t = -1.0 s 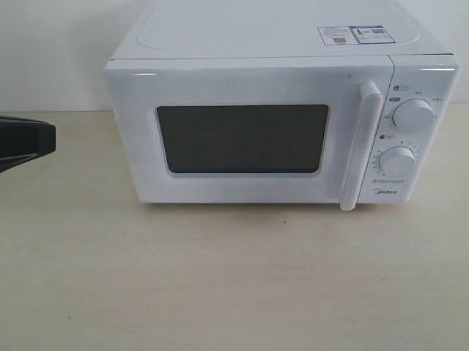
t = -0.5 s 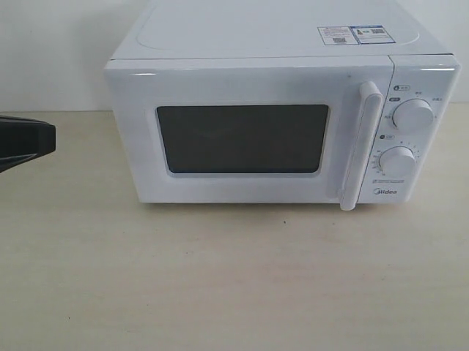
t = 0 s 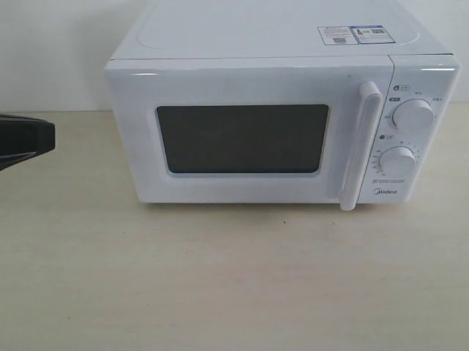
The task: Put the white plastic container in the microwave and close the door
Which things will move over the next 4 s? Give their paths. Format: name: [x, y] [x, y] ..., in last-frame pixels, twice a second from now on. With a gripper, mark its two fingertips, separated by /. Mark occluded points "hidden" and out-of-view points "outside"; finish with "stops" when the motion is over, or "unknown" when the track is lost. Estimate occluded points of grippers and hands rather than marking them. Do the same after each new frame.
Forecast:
robot's left gripper: [51, 133]/[53, 134] [51, 133]/[53, 134] outside outside outside outside outside stops

